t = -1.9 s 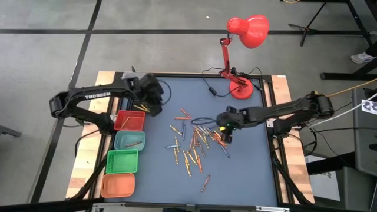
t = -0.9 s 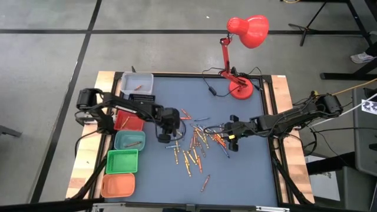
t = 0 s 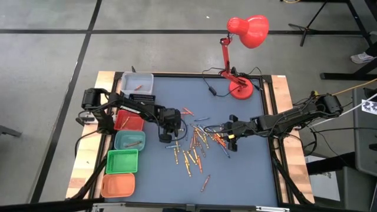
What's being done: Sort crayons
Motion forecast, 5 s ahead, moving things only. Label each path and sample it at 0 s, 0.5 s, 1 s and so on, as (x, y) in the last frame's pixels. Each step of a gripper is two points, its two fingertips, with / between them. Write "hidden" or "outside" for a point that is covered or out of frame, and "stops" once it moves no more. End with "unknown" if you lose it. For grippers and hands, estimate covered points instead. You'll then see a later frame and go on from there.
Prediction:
yellow crayon: (176, 128) hidden hidden hidden hidden (146, 108) (146, 108) (146, 108) (146, 108) hidden hidden
orange crayon: (219, 135) (220, 135) (220, 135) (220, 135) (220, 135) (220, 135) (220, 135) hidden hidden hidden (203, 126)
red crayon: (189, 112) (191, 108) (193, 105) stops
red crayon: (182, 113) (182, 107) (182, 103) stops
robot's left gripper: (174, 129)/(174, 129) (176, 126)/(175, 126) (175, 124)/(175, 124) (162, 112)/(162, 112) (140, 106)/(140, 106) (136, 104)/(137, 106) (136, 104)/(138, 107) (136, 104)/(138, 107) (137, 104)/(138, 107) (147, 101)/(148, 104) (175, 110)/(175, 113)
robot's right gripper: (220, 138)/(220, 133) (219, 134)/(221, 130) (221, 132)/(223, 128) (221, 132)/(223, 128) (221, 132)/(223, 128) (221, 131)/(223, 127) (220, 132)/(223, 129) (219, 131)/(222, 128) (221, 130)/(221, 129) (219, 131)/(219, 131) (206, 128)/(207, 127)

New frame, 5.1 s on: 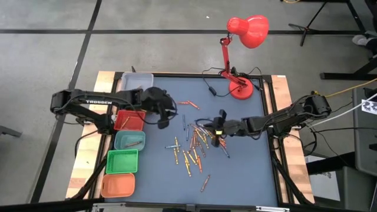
orange crayon: (203, 126) (196, 121) (194, 121) (191, 119) (188, 118) (188, 118) (188, 119) (188, 119) (185, 119) (162, 117) (136, 116)
robot's left gripper: (178, 111)/(178, 115) (184, 120)/(183, 124) (186, 120)/(186, 124) (187, 118)/(187, 122) (188, 117)/(188, 121) (189, 116)/(189, 120) (192, 117)/(191, 121) (191, 119)/(191, 120) (189, 119)/(189, 120) (160, 115)/(160, 115) (128, 112)/(128, 112)
robot's right gripper: (203, 127)/(204, 126) (198, 125)/(198, 124) (196, 122)/(196, 122) (193, 122)/(193, 121) (191, 120)/(191, 119) (191, 120)/(191, 119) (191, 120)/(191, 119) (191, 121)/(192, 120) (191, 123)/(192, 119) (194, 127)/(195, 122) (195, 119)/(197, 114)

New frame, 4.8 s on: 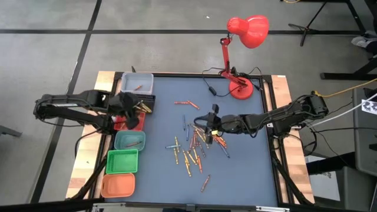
red crayon: (193, 105) (193, 105) (193, 105) (194, 106) (194, 107) (191, 111) (187, 118) (182, 124) (177, 124) stops
red crayon: (181, 103) (181, 103) (181, 103) (181, 103) (181, 103) (180, 105) (178, 107) stops
robot's left gripper: (137, 113)/(137, 113) (127, 112)/(127, 113) (130, 113)/(132, 115) (147, 110)/(149, 112) (149, 109)/(150, 111) (151, 108)/(153, 111) (167, 116)/(168, 119) (176, 120)/(176, 123) (176, 123)/(176, 125) stops
robot's right gripper: (195, 124)/(196, 118) (195, 111)/(197, 106) (195, 107)/(198, 103) (195, 110)/(198, 105) (196, 110)/(198, 107) (197, 109)/(197, 109) (191, 116)/(191, 116) (184, 125)/(184, 125) (178, 125)/(178, 125) stops

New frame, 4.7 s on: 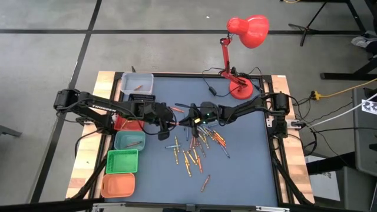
robot's left gripper: (176, 123)/(176, 126) (175, 123)/(175, 126) (173, 123)/(173, 126) (173, 124)/(173, 124) (169, 113)/(169, 114) (149, 85)/(149, 85) (139, 80)/(141, 82) stops
robot's right gripper: (179, 124)/(179, 123) (179, 123)/(179, 123) (179, 123)/(179, 123) (179, 123)/(179, 122) (183, 122)/(184, 119) (188, 124)/(189, 120) (187, 123)/(188, 120) (189, 127)/(190, 124) (189, 126)/(190, 123) (186, 125)/(187, 121) (191, 126)/(193, 122)

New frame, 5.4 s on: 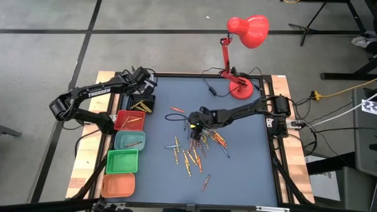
blue crayon: hidden hidden hidden hidden hidden hidden hidden (162, 126) (144, 134) (133, 136) (131, 138)
robot's left gripper: (140, 81)/(142, 82) (140, 81)/(142, 82) (140, 81)/(142, 82) (140, 81)/(142, 82) (140, 81)/(142, 82) (140, 81)/(142, 82) (150, 83)/(152, 84) stops
robot's right gripper: (191, 126)/(193, 122) (193, 124)/(194, 120) (195, 125)/(197, 122) (195, 126)/(197, 122) (194, 126)/(195, 124) (194, 125)/(194, 124) (186, 123)/(187, 123) (162, 127)/(162, 126) (143, 136)/(143, 135) (134, 136)/(134, 135) (135, 138)/(134, 138)

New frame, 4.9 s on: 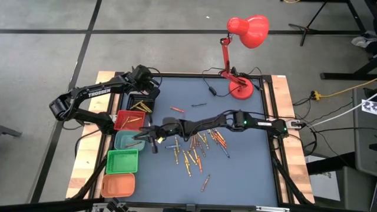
robot's left gripper: (151, 83)/(154, 85) (151, 83)/(154, 85) (151, 83)/(154, 85) (153, 85)/(155, 87) (165, 94)/(166, 96) (170, 105)/(171, 108) (179, 108)/(180, 111) (181, 108)/(181, 110) (179, 108)/(179, 110) (177, 110)/(178, 113) (177, 111)/(177, 113)
robot's right gripper: (134, 138)/(134, 137) (135, 139)/(135, 138) (135, 141)/(135, 136) (141, 140)/(140, 136) (164, 139)/(163, 135) (190, 140)/(188, 135) (205, 137)/(204, 133) (217, 132)/(217, 127) (226, 131)/(226, 127) stops

